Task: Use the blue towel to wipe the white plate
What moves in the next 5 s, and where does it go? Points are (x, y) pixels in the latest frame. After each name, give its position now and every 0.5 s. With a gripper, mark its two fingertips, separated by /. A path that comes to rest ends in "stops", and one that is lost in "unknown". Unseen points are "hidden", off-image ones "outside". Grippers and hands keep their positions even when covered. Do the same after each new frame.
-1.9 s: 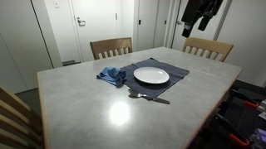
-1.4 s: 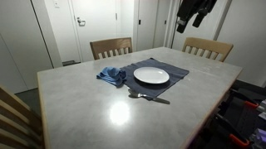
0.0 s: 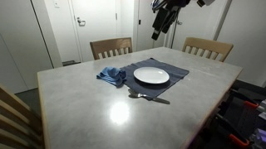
gripper: (163, 32)/(154, 38) (147, 34)/(139, 41) (138, 41)/(129, 47) (135, 43)/(126, 49) (129, 56)/(119, 62) (123, 59)/(114, 66) (119, 69)/(109, 76) (119, 69)/(109, 76) (119, 70)/(108, 77) (118, 74)/(110, 79) (115, 76)/(113, 77)

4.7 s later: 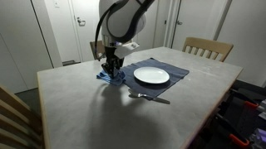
blue towel: (112, 76) (109, 75) (107, 64) (111, 53) (132, 57) (143, 67) (145, 71) (145, 74) (148, 76) (155, 77) (158, 75)
gripper: (117, 75)/(112, 78) (114, 75)/(113, 75) (110, 62)/(109, 62) (115, 50)/(114, 51) (136, 54)/(135, 55) (148, 64)/(147, 64) (147, 72)/(146, 72) (150, 78)/(150, 79) (153, 79)/(152, 80) (159, 79)/(158, 79) (166, 76)/(165, 77)

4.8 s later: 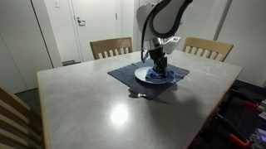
blue towel: (160, 76) (155, 74) (150, 72) (145, 70) (150, 72) (154, 74) (156, 75) (147, 72) (149, 72) (156, 74) (152, 73)
gripper: (164, 77)/(164, 78) (165, 75)/(164, 76) (159, 73)/(158, 74) (148, 72)/(147, 73) (142, 75)/(141, 76) (150, 79)/(150, 79) (164, 76)/(163, 77) (153, 73)/(152, 74) (145, 75)/(145, 76) (159, 75)/(158, 76) (163, 74)/(163, 75)

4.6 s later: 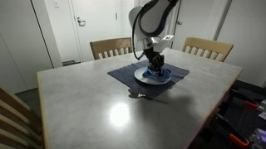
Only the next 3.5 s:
blue towel: (157, 74) (151, 73) (146, 72) (139, 70) (126, 65) (113, 67) (112, 76) (112, 75)
gripper: (162, 75)/(161, 75) (162, 74)/(161, 75) (152, 73)/(150, 74) (144, 73)/(142, 74) (130, 60)/(129, 61) (116, 64)/(115, 65) (117, 76)/(116, 76) (119, 70)/(114, 72)

